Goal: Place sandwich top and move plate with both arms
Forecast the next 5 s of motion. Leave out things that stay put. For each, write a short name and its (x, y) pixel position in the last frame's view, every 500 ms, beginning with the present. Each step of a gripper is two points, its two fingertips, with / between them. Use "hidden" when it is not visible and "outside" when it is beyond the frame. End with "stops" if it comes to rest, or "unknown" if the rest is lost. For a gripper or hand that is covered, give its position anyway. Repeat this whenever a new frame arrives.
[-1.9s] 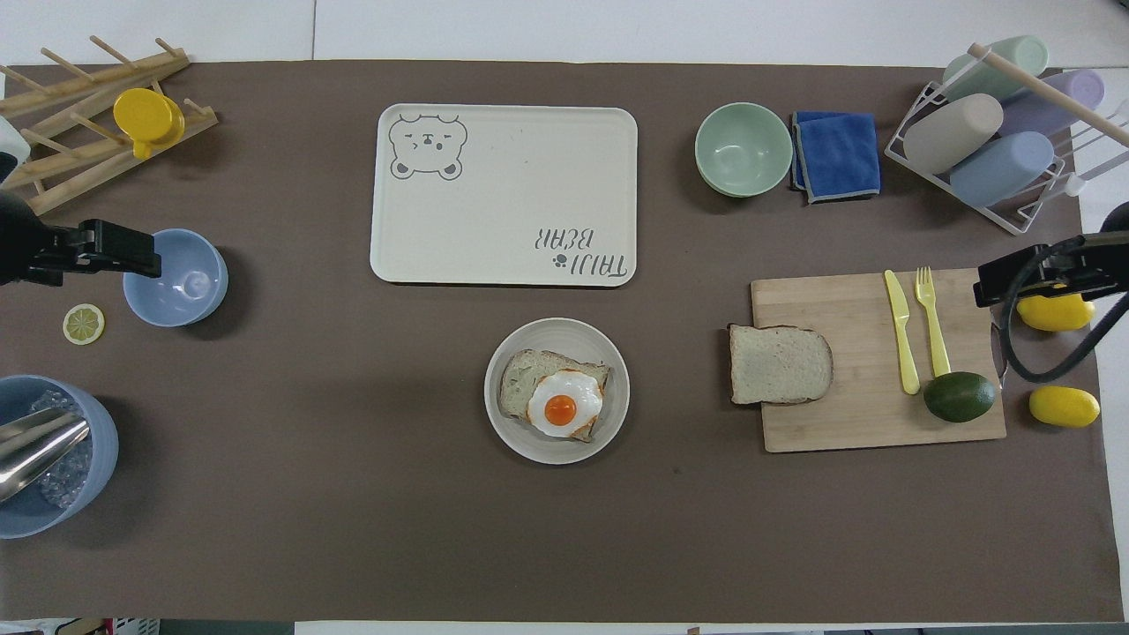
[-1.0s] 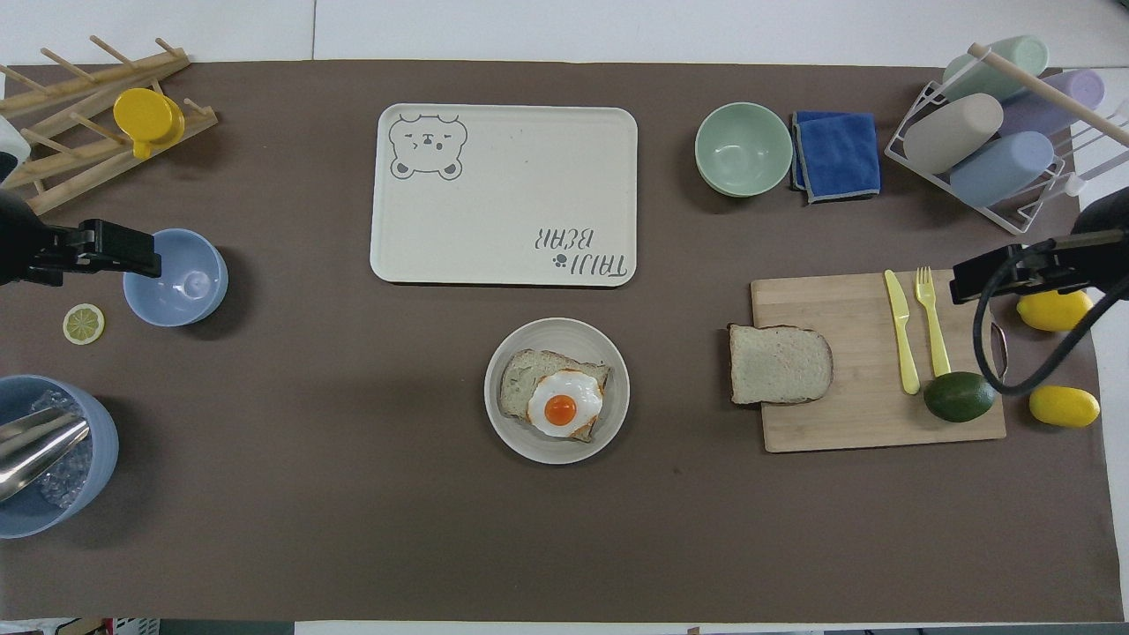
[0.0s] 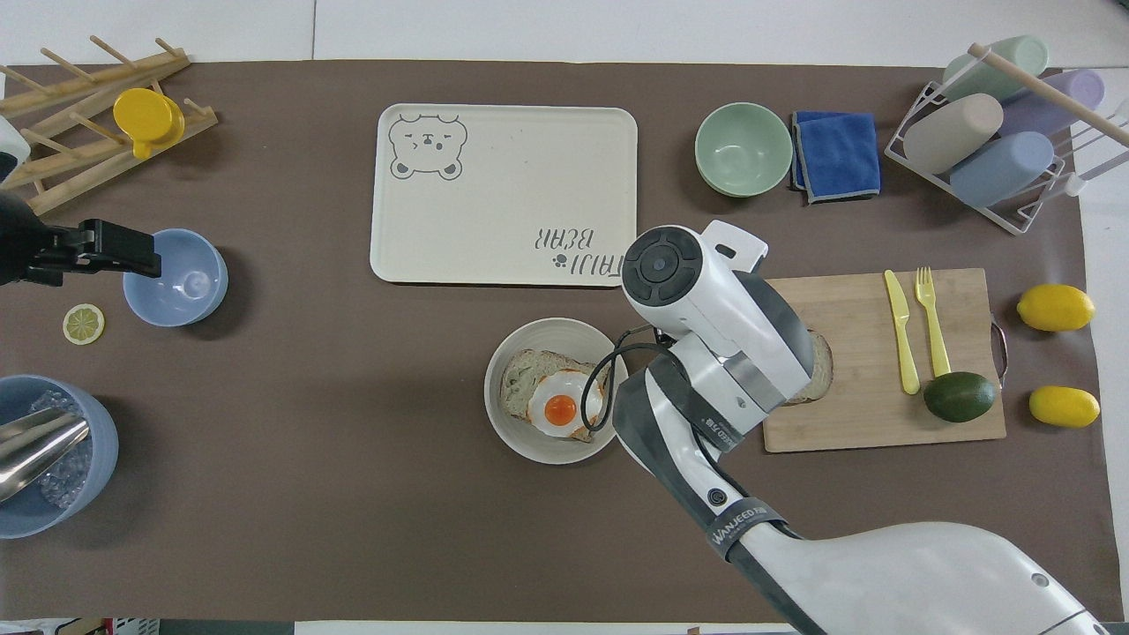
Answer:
plain bread slice: (780, 365) (780, 365) (780, 365) (791, 362) (727, 359) (601, 387) (575, 388) stops
robot's left gripper: (149, 263)/(55, 272) (152, 268)/(57, 277) (153, 273)/(58, 281) (148, 264)/(53, 273) (139, 263)/(44, 274) (143, 268)/(49, 278) (172, 297)/(83, 307) (193, 305)/(108, 316) (281, 315)/(204, 323) (456, 381)/(392, 382) (492, 393)/(446, 395)
robot's right gripper: (756, 322)/(692, 339) (779, 337)/(718, 358) (782, 344)/(721, 363) (772, 353)/(739, 363) (736, 353)/(729, 355) (574, 387)/(569, 388) (537, 390)/(532, 390) (557, 381)/(511, 386) (727, 293)/(645, 300) (960, 304)/(859, 313) (1022, 298)/(924, 311)

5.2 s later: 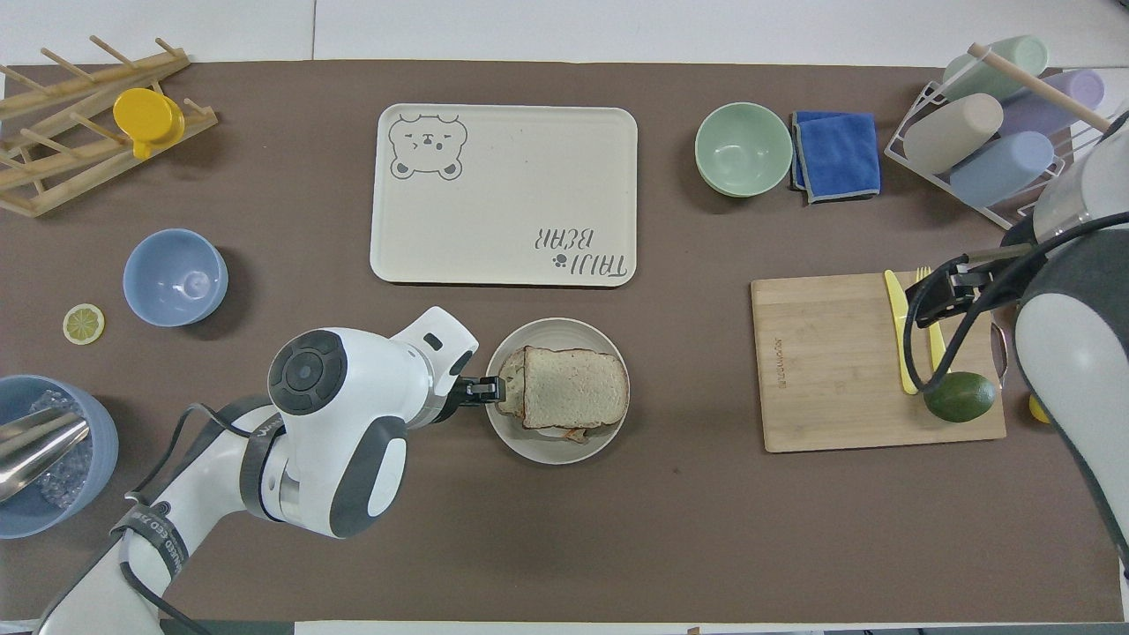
plain bread slice: (575, 388) (575, 388) (576, 387) (572, 371) (543, 287) (513, 191) (494, 167) stops
round white plate: (556, 390) (556, 390) (557, 390) (554, 376) (528, 297) (499, 203) (483, 180) stops
bread slice with fried egg: (554, 395) (554, 395) (555, 394) (551, 380) (523, 302) (496, 206) (479, 183) stops
robot's left gripper: (496, 390)/(455, 394) (502, 390)/(471, 393) (496, 388)/(489, 389) (491, 385)/(489, 385) (451, 306)/(449, 306) (425, 210)/(423, 211) (413, 186)/(411, 187) (423, 182)/(399, 191) (354, 160)/(295, 184) (201, 190)/(118, 214) (176, 297)/(83, 307)
robot's right gripper: (1019, 304)/(922, 317) (1022, 315)/(924, 328) (1034, 317)/(936, 328) (1035, 324)/(935, 335) (1043, 321)/(944, 335) (1043, 321)/(944, 335) (1042, 321)/(943, 335) (1042, 320)/(942, 335) (1038, 311)/(939, 326) (1032, 310)/(932, 326) (1012, 313)/(916, 328)

